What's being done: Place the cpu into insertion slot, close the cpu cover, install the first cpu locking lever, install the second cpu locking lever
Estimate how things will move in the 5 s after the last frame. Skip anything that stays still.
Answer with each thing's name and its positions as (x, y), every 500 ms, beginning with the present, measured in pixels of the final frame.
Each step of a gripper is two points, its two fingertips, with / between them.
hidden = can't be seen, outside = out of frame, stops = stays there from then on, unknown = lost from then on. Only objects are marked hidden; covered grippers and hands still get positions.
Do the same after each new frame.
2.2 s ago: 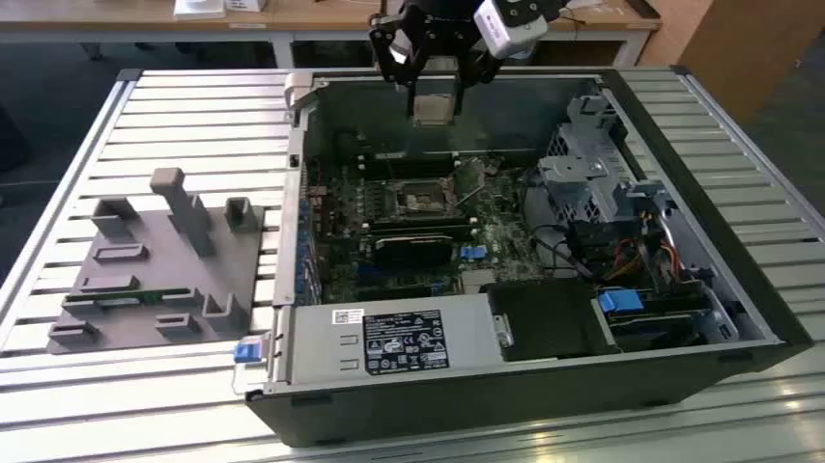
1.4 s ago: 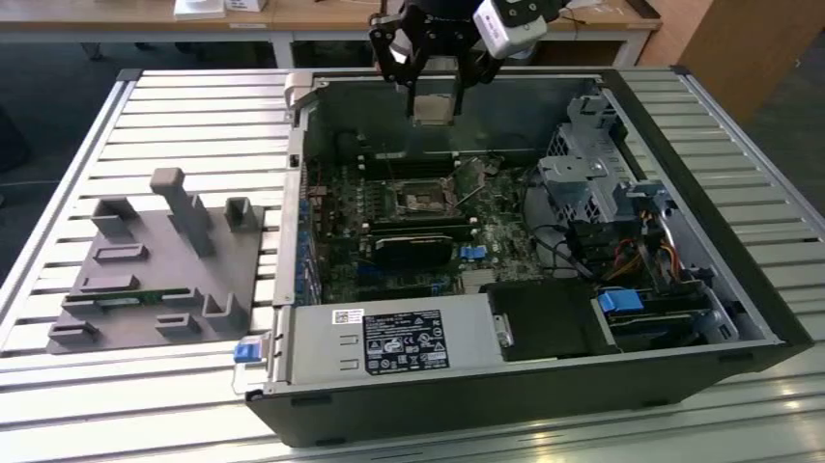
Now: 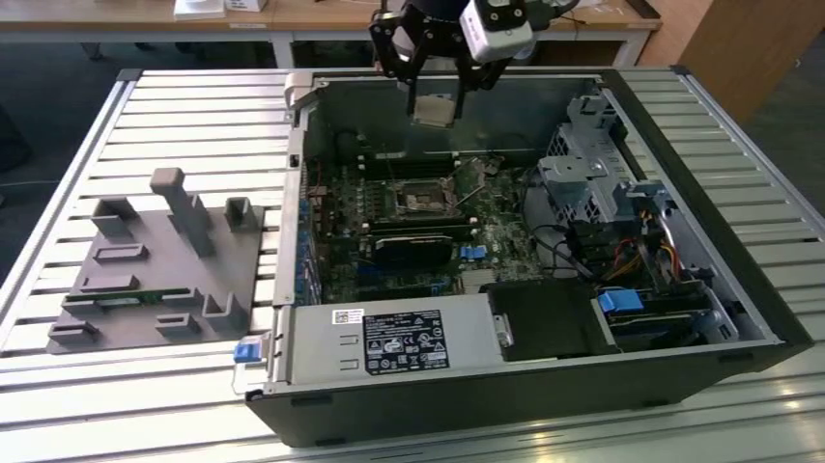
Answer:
silver square CPU: (434, 112) (434, 113) (433, 114) (434, 115) (434, 117) (433, 118) (433, 120) (433, 122) (433, 123) (433, 128) (433, 132)
gripper: (454, 113)/(415, 107) (455, 114)/(416, 108) (455, 116)/(417, 108) (456, 118)/(418, 109) (456, 120)/(419, 109) (456, 122)/(420, 110) (456, 125)/(421, 111) (456, 126)/(422, 112) (456, 129)/(424, 113) (455, 132)/(425, 115) (454, 138)/(426, 120)

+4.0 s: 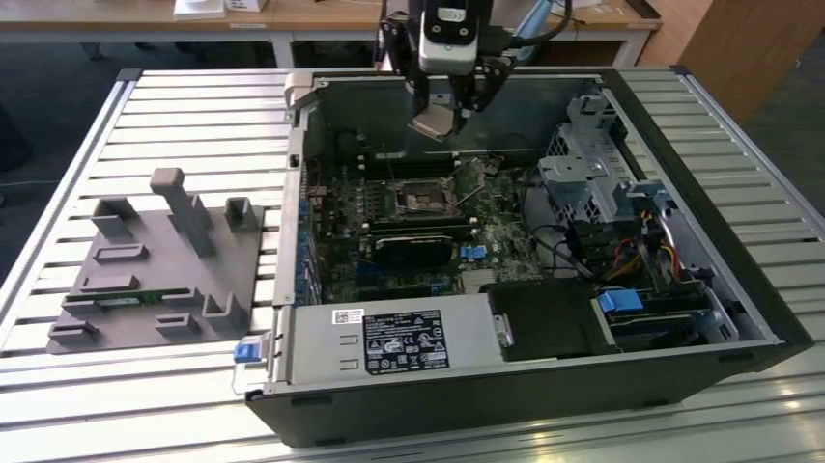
silver square CPU: (433, 123) (433, 128) (433, 132) (432, 136) (432, 140) (432, 144) (432, 148) (432, 150) (431, 154) (430, 158) (429, 162)
gripper: (456, 129)/(424, 113) (455, 132)/(425, 115) (454, 138)/(426, 120) (453, 144)/(428, 124) (452, 150)/(429, 128) (451, 155)/(431, 132) (450, 158)/(432, 135) (449, 162)/(432, 139) (448, 166)/(431, 143) (446, 172)/(433, 148) (444, 176)/(433, 151)

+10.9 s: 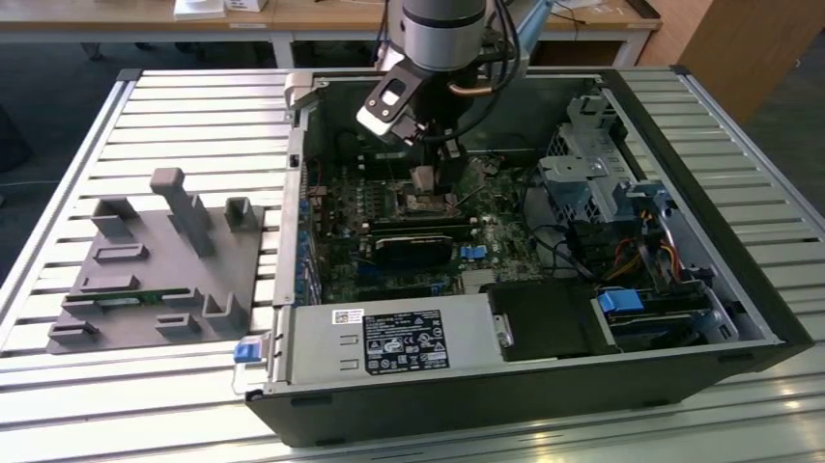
gripper: (440, 192)/(432, 168) (438, 193)/(431, 169) (437, 196)/(431, 173) (436, 199)/(430, 175) (436, 200)/(430, 176) (435, 200)/(430, 177) (434, 202)/(429, 178) (433, 203)/(428, 179) stops

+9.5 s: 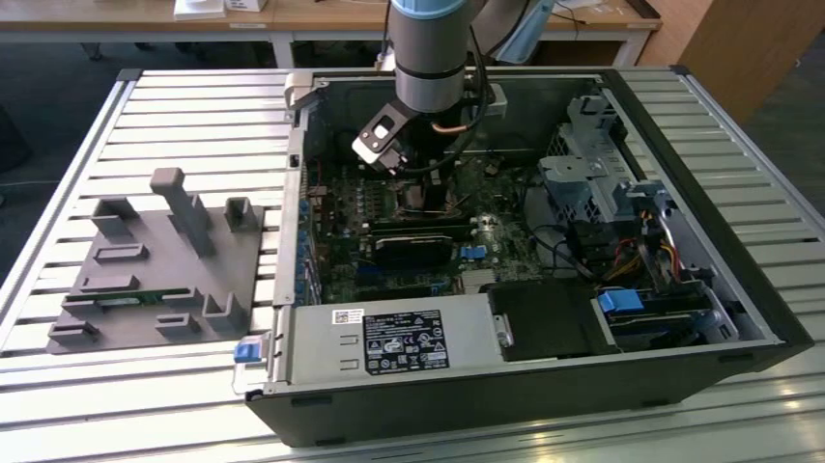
gripper: (429, 213)/(424, 186) (429, 213)/(424, 186) (429, 212)/(424, 186) (430, 210)/(425, 184) (430, 207)/(425, 181) (429, 203)/(426, 185) (428, 197)/(427, 190) (428, 193)/(428, 192) stops

